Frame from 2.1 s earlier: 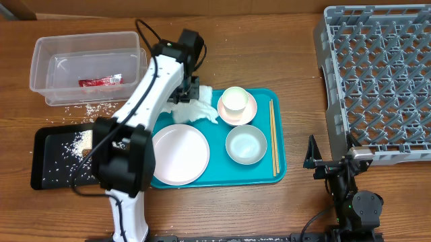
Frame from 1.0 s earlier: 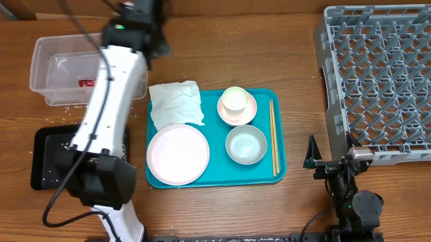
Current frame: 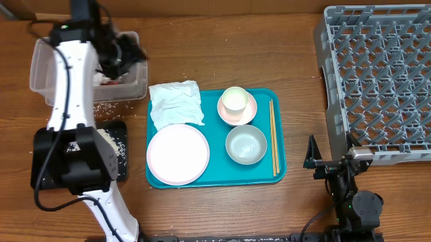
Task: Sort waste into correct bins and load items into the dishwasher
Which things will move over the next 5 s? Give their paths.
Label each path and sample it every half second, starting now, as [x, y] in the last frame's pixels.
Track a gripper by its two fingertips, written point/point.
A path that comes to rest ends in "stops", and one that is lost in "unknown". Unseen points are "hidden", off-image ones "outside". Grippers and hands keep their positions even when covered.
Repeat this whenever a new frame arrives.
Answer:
large white napkin: [176, 105] [176, 105] [177, 107] [176, 101] [176, 64] [93, 48] [96, 69] stops
robot's left gripper: [133, 70]/[150, 58] [175, 102]/[196, 99] [169, 113]/[190, 111] [179, 110]/[180, 110] [166, 58]/[166, 58] [79, 45]/[79, 45] [88, 57]/[94, 50] [70, 61]/[83, 45] [16, 75]/[36, 41] stops
robot's right gripper: [312, 136]/[348, 134] [312, 136]/[348, 134] [312, 136]/[348, 134] [312, 136]/[348, 134] [312, 136]/[348, 134] [312, 136]/[348, 134] [312, 136]/[348, 134] [312, 136]/[348, 134] [312, 136]/[348, 134] [299, 143]/[331, 127] [312, 170]/[319, 138]

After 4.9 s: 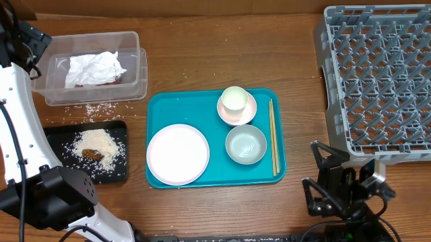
grey bowl: [246, 145] [246, 145] [246, 145] [246, 145] [246, 145] [246, 145] [246, 145] [250, 150] [276, 113] [348, 70] hidden
robot's right gripper: [307, 174]/[316, 141] [314, 135]/[332, 113] [233, 123]/[264, 113] [201, 139]/[234, 132] [209, 150]/[235, 145] [221, 155]/[239, 151] [227, 159]/[241, 157] [234, 156]/[234, 156] [248, 115]/[248, 115] [404, 38]/[404, 38] outside

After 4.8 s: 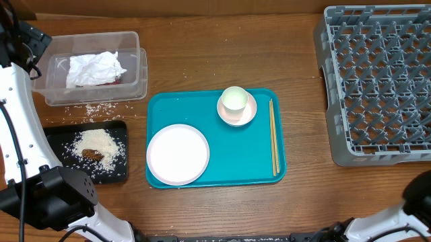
robot's right gripper: outside outside outside outside outside outside outside outside [330, 41]/[336, 50] [224, 81]/[245, 79] [216, 100]/[228, 97]

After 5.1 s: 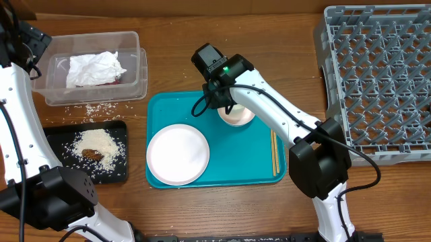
white cup: [235, 100] [235, 100] [237, 87] [298, 88] [358, 89] [407, 91] [409, 93] [409, 95] [412, 102] [411, 116] [411, 116]
robot's right gripper: [218, 101]/[228, 99] [223, 106]/[229, 105] [228, 82]/[228, 82] [378, 32]/[378, 32] [422, 69]/[422, 69] [417, 85]/[417, 85] [415, 91]/[415, 93] [414, 92]/[415, 99] [428, 102]/[429, 111] outside [416, 85]/[416, 85]

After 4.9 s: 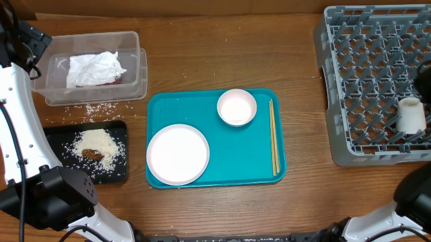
robot's right gripper: [418, 83]/[418, 84] [420, 103]/[420, 103] outside outside [409, 102]/[409, 102] [429, 110]/[429, 110] outside [426, 119]/[426, 119] outside [333, 52]/[349, 59] [225, 85]/[246, 83]

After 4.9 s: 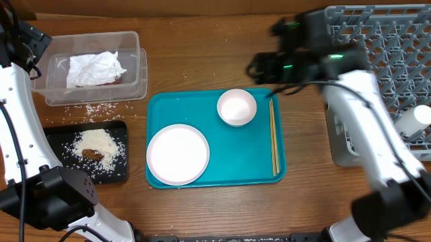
small pink bowl: [237, 108] [237, 108] [237, 108] [238, 109] [302, 87] [390, 58] [426, 43] [421, 49] [423, 58] [425, 67] [425, 73]
robot's right gripper: [244, 73]/[264, 72] [212, 109]/[230, 105] [220, 112]/[228, 110] [223, 116]/[229, 115] [224, 92]/[225, 92] [394, 19]/[394, 19] outside [425, 41]/[425, 41] outside outside outside

